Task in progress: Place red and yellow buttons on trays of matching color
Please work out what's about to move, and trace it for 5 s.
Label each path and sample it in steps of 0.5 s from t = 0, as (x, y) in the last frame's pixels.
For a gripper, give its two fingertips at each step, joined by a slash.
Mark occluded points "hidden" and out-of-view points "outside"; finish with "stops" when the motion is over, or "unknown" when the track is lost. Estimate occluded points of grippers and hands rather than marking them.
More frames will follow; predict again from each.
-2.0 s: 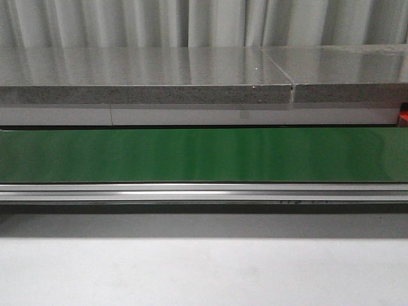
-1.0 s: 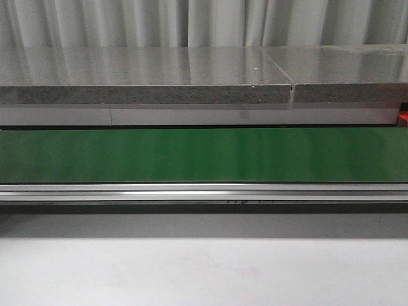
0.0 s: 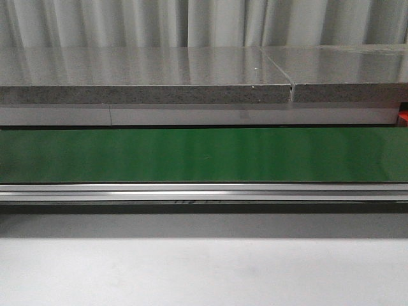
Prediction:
red push button: hidden hidden hidden hidden (13, 136) (27, 136) (51, 135) (76, 135) (101, 135) (126, 135) (150, 135)

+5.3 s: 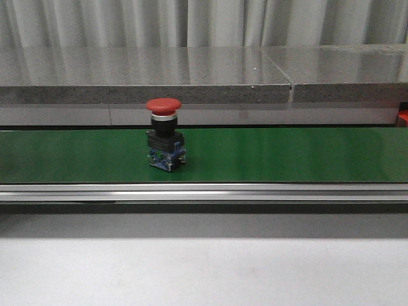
red push button: (165, 135) (190, 135) (214, 135) (239, 134) (264, 134) (289, 134) (315, 134) (343, 133) (367, 133) hidden hidden
yellow push button: hidden hidden hidden (0, 133) (10, 132) (31, 131) (54, 131) (79, 131) (101, 130) (123, 130) (146, 130)

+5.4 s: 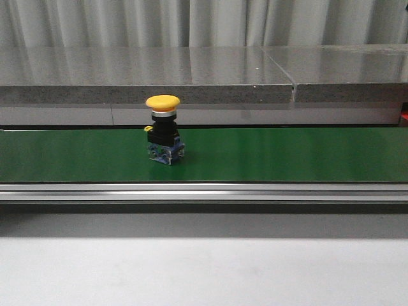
yellow push button: (164, 129) (189, 129) (213, 129) (237, 129) (259, 129) (280, 129) (305, 129) (330, 129) (356, 129) hidden hidden
robot's right gripper: outside outside outside outside outside outside outside outside (381, 110)/outside (367, 124)/(389, 121) outside

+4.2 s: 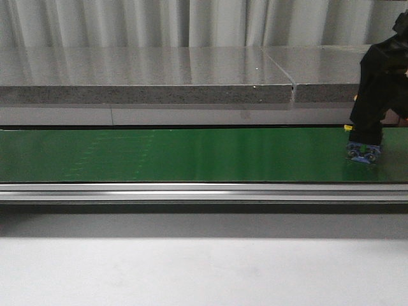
robot's right gripper: (367, 117)/(401, 113) (367, 119)/(387, 116) outside outside outside outside outside outside outside outside outside

